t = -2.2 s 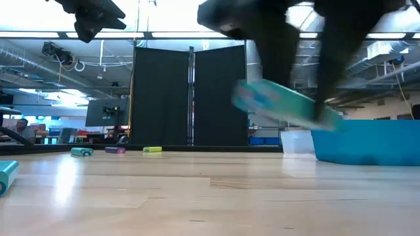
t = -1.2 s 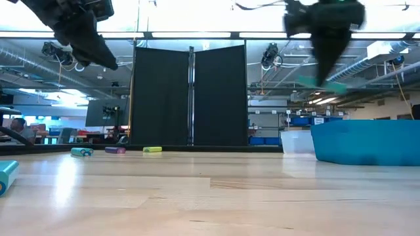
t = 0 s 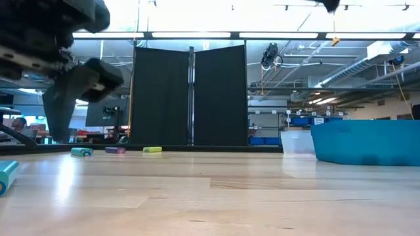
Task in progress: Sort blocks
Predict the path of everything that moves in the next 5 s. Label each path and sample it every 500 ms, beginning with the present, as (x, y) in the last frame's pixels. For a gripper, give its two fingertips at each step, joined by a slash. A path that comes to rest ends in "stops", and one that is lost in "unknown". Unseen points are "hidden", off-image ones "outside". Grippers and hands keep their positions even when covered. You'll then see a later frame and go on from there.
teal block: (4, 177) (4, 177) (4, 177) (120, 146) (224, 119) (309, 98) (348, 94) hidden hidden hidden hidden
robot's left gripper: (60, 141)/outside (48, 165)/outside (42, 191)/outside (94, 178)/(73, 186) (236, 94)/(237, 95) (312, 86)/(316, 84) (338, 110)/(349, 107) (302, 60)/(309, 55) (176, 42)/(179, 39) (140, 16)/(141, 11) (128, 4)/outside
robot's right gripper: outside/(290, 1) outside outside outside outside outside outside outside outside (134, 19)/(151, 34) (74, 80)/(98, 86)

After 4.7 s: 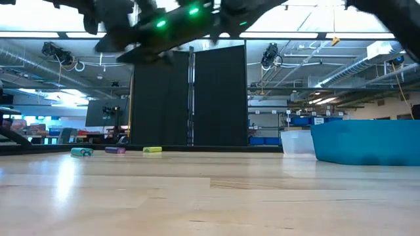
robot's left gripper: (134, 10)/(135, 5) (124, 5)/outside (121, 9)/(122, 4) stops
robot's right gripper: (101, 46)/(121, 57) (70, 103)/(96, 108) (75, 115)/(102, 119) (66, 127)/(95, 128) (69, 140)/(97, 140) (71, 136)/(99, 138) (71, 142)/(100, 143) (70, 154)/(99, 152) (70, 155)/(96, 155) (74, 157)/(95, 156) (80, 158)/(93, 158)

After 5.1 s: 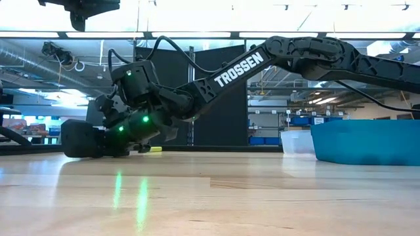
teal block: hidden hidden hidden (89, 120) (140, 105) (193, 77) (316, 85) (379, 113) hidden hidden hidden
robot's left gripper: (121, 7)/(122, 2) (121, 7)/(122, 2) (121, 7)/(122, 2) (121, 7)/(122, 1) (121, 6)/(122, 0) (121, 5)/outside (126, 32)/(126, 28) (87, 94)/(71, 79) outside outside outside
robot's right gripper: (81, 158)/(92, 158) (74, 154)/(85, 153) (70, 143)/(81, 142) (91, 110)/(100, 110) (146, 97)/(149, 97) (192, 67)/(194, 68) (329, 73)/(328, 77) (379, 101)/(376, 105) (354, 87)/(351, 93) (322, 68)/(322, 74) (314, 60)/(315, 68)

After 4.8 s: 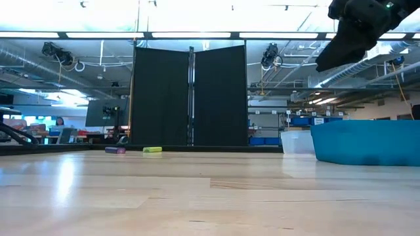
purple block: hidden hidden (124, 96) (263, 75) (301, 95) (296, 119) (305, 150) stops
robot's left gripper: outside outside (181, 80)/(181, 82) (265, 78)/(268, 75) (305, 97)/(309, 93) (296, 111)/(305, 102) (286, 97)/(298, 87) (262, 40)/(264, 36) outside outside outside
robot's right gripper: (317, 63)/(317, 71) (306, 41)/(305, 52) outside outside outside outside outside outside (197, 21)/(206, 29) (134, 100)/(146, 103) (113, 120)/(129, 124)

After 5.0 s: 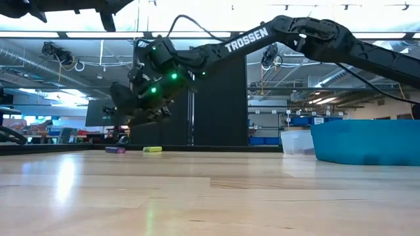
robot's left gripper: outside (145, 30)/(146, 26) (145, 37)/(147, 32) (146, 36)/(147, 31) (146, 33)/(148, 28) (146, 35)/(147, 31) (145, 41)/(147, 36) (143, 53)/(145, 49) (106, 90)/(111, 90) (104, 112)/(107, 113) (102, 131)/(102, 131)
robot's right gripper: (113, 120)/(129, 124) (109, 111)/(124, 117) (136, 114)/(150, 120) (147, 115)/(160, 121) (149, 115)/(160, 123) (147, 120)/(158, 127) (123, 121)/(134, 123) (117, 127)/(130, 127) (122, 125)/(135, 126) (129, 112)/(141, 114) (143, 117)/(155, 119)

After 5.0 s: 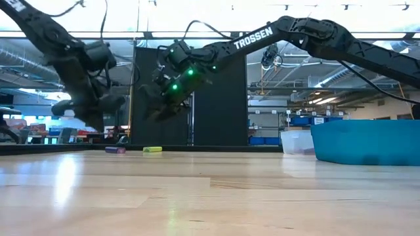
purple block: (115, 150) (115, 150) (116, 150) (149, 151) (160, 151) (160, 151) (160, 151) (154, 148) (163, 127) (214, 99) (303, 113)
robot's left gripper: (102, 131)/(102, 131) (100, 146)/(100, 146) (107, 153)/(107, 153) (155, 134)/(155, 134) (149, 130)/(149, 130) (148, 127)/(149, 127) stops
robot's right gripper: (143, 117)/(155, 119) (145, 95)/(157, 98) (148, 58)/(160, 62) (154, 56)/(165, 60) (150, 104)/(160, 105) (160, 141)/(171, 140) (155, 155)/(168, 153) (159, 152)/(164, 152) (156, 122)/(161, 123) (217, 96)/(221, 96) (298, 111)/(304, 111)

